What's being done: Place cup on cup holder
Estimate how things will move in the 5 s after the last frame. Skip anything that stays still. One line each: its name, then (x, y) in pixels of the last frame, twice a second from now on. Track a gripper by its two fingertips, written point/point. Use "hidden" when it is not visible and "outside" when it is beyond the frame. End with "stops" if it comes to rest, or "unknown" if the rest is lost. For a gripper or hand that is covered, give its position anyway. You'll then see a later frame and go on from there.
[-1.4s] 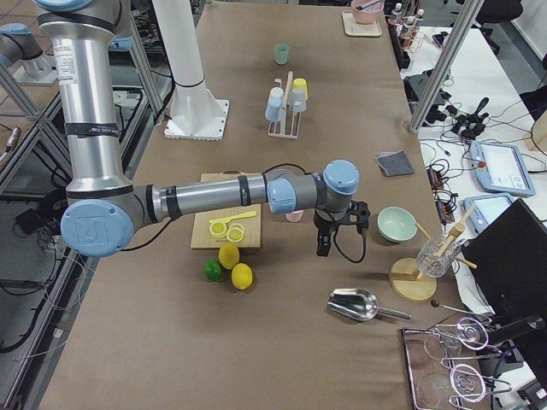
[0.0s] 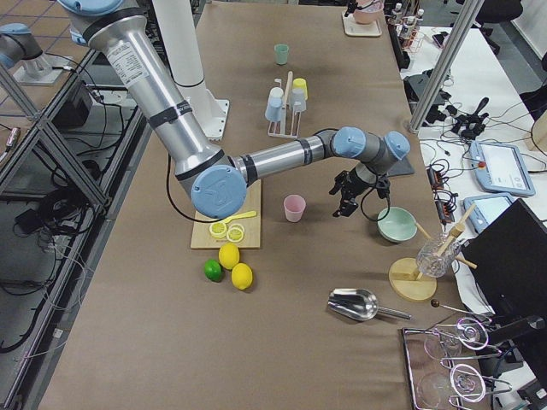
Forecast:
pink cup: (294, 208) (294, 208) (294, 208) (294, 208) (294, 208) (294, 208) (294, 208) (293, 210) (299, 204) (307, 197) (314, 187)
robot's left gripper: (344, 3)/(346, 14) (339, 4)/(340, 16) (335, 9)/(338, 19) (331, 18)/(334, 27) (321, 31)/(324, 41) (312, 41)/(316, 51) (304, 46)/(306, 55) (299, 45)/(301, 55) (294, 50)/(295, 60) (290, 46)/(291, 55) (288, 44)/(289, 53)
robot's right gripper: (331, 196)/(335, 216) (317, 191)/(321, 211) (312, 196)/(314, 215) (307, 199)/(309, 218) (302, 201)/(303, 219) (298, 203)/(299, 220) (296, 204)/(297, 222) (295, 205)/(296, 221) (295, 205)/(296, 220) (306, 197)/(308, 212) (317, 181)/(320, 197)

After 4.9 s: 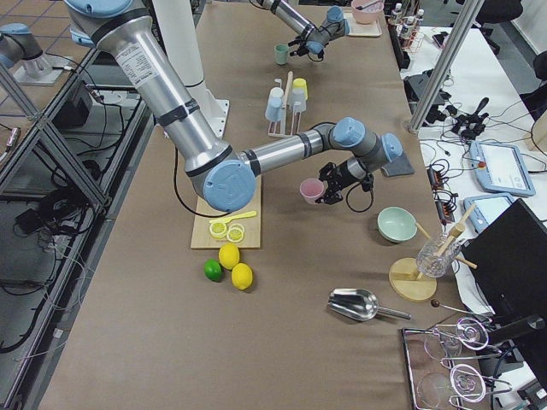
pink cup: (312, 191) (320, 177) (327, 163) (335, 149) (336, 133) (336, 118) (337, 102) (330, 101) (323, 100) (319, 94) (313, 90)
mint green cup: (281, 54) (281, 54) (281, 54) (281, 54) (281, 54) (281, 54) (281, 54) (279, 54) (279, 54) (285, 54) (295, 53)
robot's right gripper: (314, 186)/(316, 202) (328, 172)/(331, 189) (334, 153)/(339, 171) (335, 135)/(342, 152) (335, 116)/(343, 131) (335, 105)/(346, 115) (332, 99)/(346, 104) (324, 96)/(339, 96) (315, 100)/(331, 97) (310, 95)/(326, 91) (307, 90)/(322, 86)

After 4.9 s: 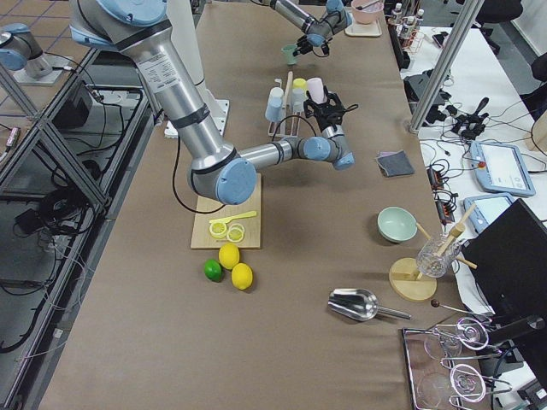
pink cup: (315, 91) (309, 90) (302, 89) (298, 91) (297, 94) (297, 97) (296, 103) (295, 108) stops
mint green cup: (290, 55) (309, 50) (327, 45) (342, 43) (353, 42) (363, 42) (353, 32) (343, 23) (328, 27) (310, 45) (298, 55)
robot's left gripper: (292, 48)/(293, 54) (311, 50)/(314, 54) (329, 43)/(332, 46) (341, 34)/(343, 35) (351, 32)/(350, 33) (362, 38)/(360, 40) (364, 28)/(363, 26) (347, 16)/(344, 10) (330, 25)/(327, 19) (314, 42)/(309, 38) (298, 56)/(291, 54)
robot's right gripper: (308, 91)/(323, 87) (302, 89)/(317, 84) (294, 89)/(309, 84) (288, 93)/(302, 88) (287, 94)/(301, 90) (288, 94)/(304, 89) (289, 95)/(309, 88) (296, 94)/(317, 89) (303, 102)/(323, 103) (326, 117)/(336, 131) (335, 129)/(330, 150)

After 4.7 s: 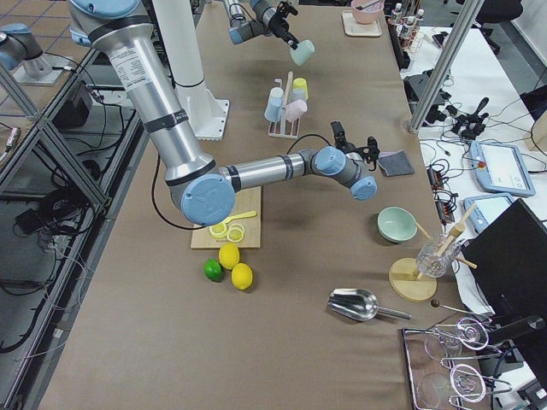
mint green cup: (302, 53) (296, 56) (294, 57) (289, 61) (285, 64) (286, 65) (287, 67) (284, 73) (278, 85) stops
robot's left gripper: (304, 52)/(297, 49) (297, 55)/(291, 53) (297, 54)/(291, 52) (290, 57)/(284, 56) (286, 64)/(280, 64) (286, 67)/(280, 68) (286, 67)/(280, 68) (289, 63)/(282, 65) (291, 61)/(284, 62) (310, 45)/(302, 46) (323, 41)/(317, 47)
robot's right gripper: (333, 123)/(337, 141) (333, 135)/(323, 155) (322, 154)/(312, 173) (324, 187)/(324, 209) (311, 212)/(314, 234) (301, 245)/(303, 269) (302, 256)/(301, 283) (303, 254)/(301, 281) (306, 252)/(303, 278) (307, 249)/(305, 275) (309, 244)/(308, 271)

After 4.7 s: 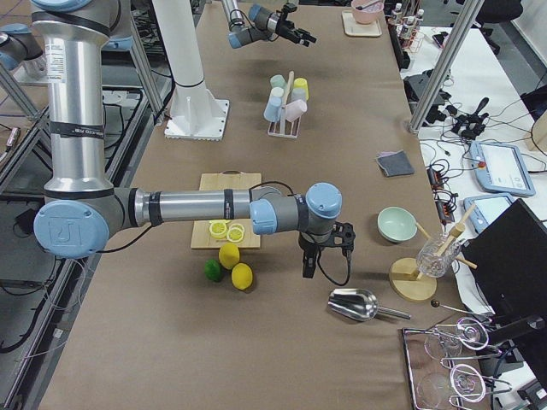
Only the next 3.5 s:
robot's left gripper: (316, 41)/(309, 45) (327, 43)/(321, 50) (332, 40)/(329, 50) (334, 23)/(330, 35) outside/(324, 9) outside outside/(301, 1) outside/(301, 1)
robot's right gripper: (308, 247)/(306, 274) (311, 241)/(311, 267) (315, 237)/(316, 263) (314, 240)/(314, 266) (314, 241)/(315, 268) (313, 243)/(312, 270) (305, 250)/(303, 276) (305, 249)/(303, 276)

